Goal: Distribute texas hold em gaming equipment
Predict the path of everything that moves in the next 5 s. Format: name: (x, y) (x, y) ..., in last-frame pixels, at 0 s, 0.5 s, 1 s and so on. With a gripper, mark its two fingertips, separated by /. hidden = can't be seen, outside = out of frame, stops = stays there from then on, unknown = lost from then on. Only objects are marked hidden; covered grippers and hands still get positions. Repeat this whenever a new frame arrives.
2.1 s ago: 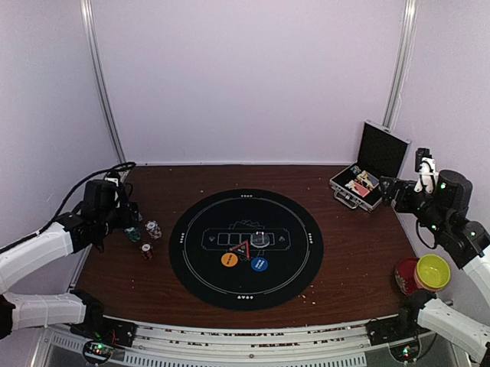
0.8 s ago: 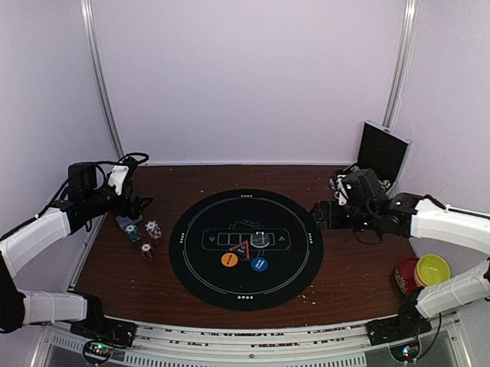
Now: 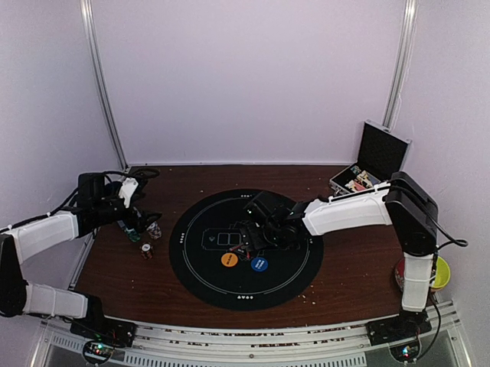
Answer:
clear round dealer button: hidden (260, 239) hidden hidden hidden hidden hidden hidden hidden (244, 297) (244, 297)
right gripper: (248, 252)/(240, 226) (254, 252)/(249, 232) (256, 254)/(251, 236) (256, 253)/(251, 237) (252, 267)/(246, 253) (246, 291)/(236, 277) (251, 309)/(236, 295) (255, 316)/(234, 301) (255, 316)/(234, 301) (250, 300)/(235, 282) (257, 282)/(246, 261)

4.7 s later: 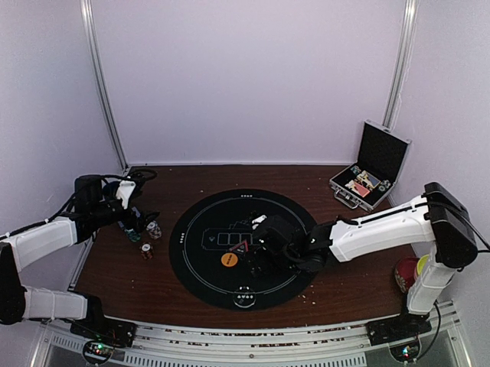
left gripper: (140, 231)/(160, 213) (140, 231)/(160, 213) (140, 231)/(160, 213) (140, 231)/(160, 213) (140, 231)/(160, 213) (140, 231)/(160, 213) (138, 227)/(156, 208) (136, 223)/(152, 202) (136, 222)/(151, 200) (136, 222)/(152, 200) (138, 231)/(158, 211)
right gripper: (256, 276)/(246, 256) (258, 287)/(246, 266) (257, 285)/(247, 265) (260, 280)/(253, 266) (259, 280)/(251, 266) (244, 279)/(237, 265) (203, 264)/(195, 248) (190, 260)/(182, 244) (181, 257)/(175, 241) (174, 256)/(168, 240) (190, 243)/(180, 225)

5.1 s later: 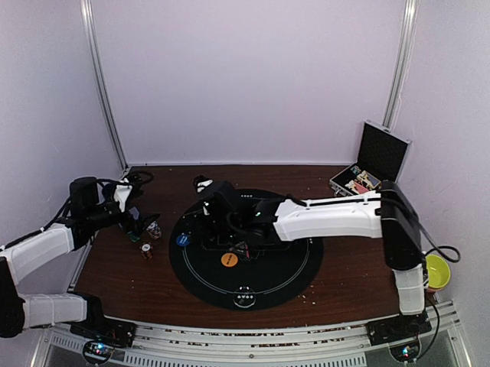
left gripper: (139, 234)/(160, 215) (156, 241)/(180, 228) (174, 251)/(205, 216) (176, 252)/(205, 215) (176, 250)/(207, 212) (175, 248)/(208, 208) (175, 247)/(208, 207) (164, 245)/(194, 212) (152, 243)/(179, 217) (146, 242)/(171, 220) (147, 242)/(172, 221)
right gripper: (196, 238)/(185, 219) (276, 259)/(268, 237) (304, 268)/(293, 248) (305, 267)/(293, 245) (305, 268)/(294, 245) (305, 268)/(294, 245) (304, 268)/(293, 246) (274, 276)/(263, 255) (239, 285)/(228, 266) (219, 286)/(209, 268) (224, 275)/(216, 256)

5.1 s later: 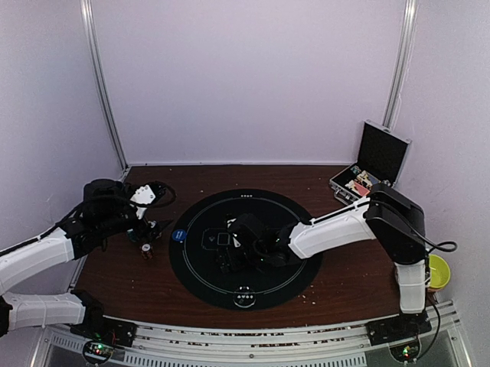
right gripper: (225, 272)/(217, 253) (219, 265)/(211, 242) (231, 252)/(225, 231) (243, 243)/(237, 223) (249, 238)/(243, 218) (253, 244)/(246, 223) (256, 250)/(249, 230) (247, 251)/(240, 231) (236, 268)/(226, 249) (227, 279)/(215, 261) (227, 277)/(216, 259)

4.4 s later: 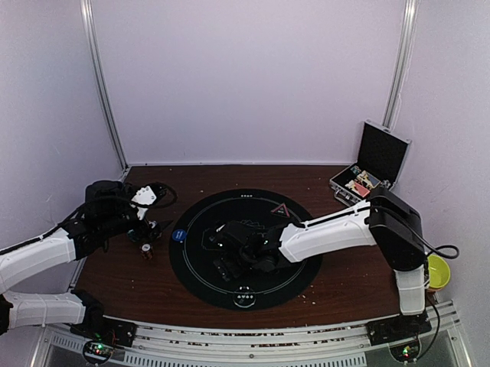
right gripper: (227, 280)/(215, 261) (227, 277)/(216, 259) (228, 275)/(217, 257) (230, 275)/(220, 257) (245, 275)/(236, 260) (272, 267)/(265, 249) (247, 277)/(237, 257) (243, 278)/(233, 257) (248, 275)/(239, 258) (248, 275)/(240, 258) (273, 267)/(267, 250)

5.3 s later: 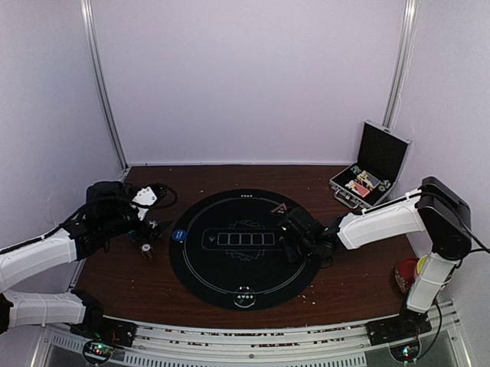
left gripper: (147, 242)/(173, 221) (147, 242)/(173, 221) (147, 242)/(173, 221) (145, 239)/(170, 217) (136, 224)/(155, 202) (125, 224)/(138, 205) (120, 234)/(133, 219) (122, 236)/(140, 223) (135, 239)/(155, 227) (138, 234)/(156, 226) (139, 235)/(156, 228)
right gripper: (291, 262)/(285, 245) (301, 255)/(296, 239) (307, 250)/(303, 233) (304, 249)/(300, 230) (299, 244)/(296, 221) (282, 259)/(277, 237) (275, 268)/(268, 247) (275, 271)/(268, 251) (275, 273)/(269, 254) stops

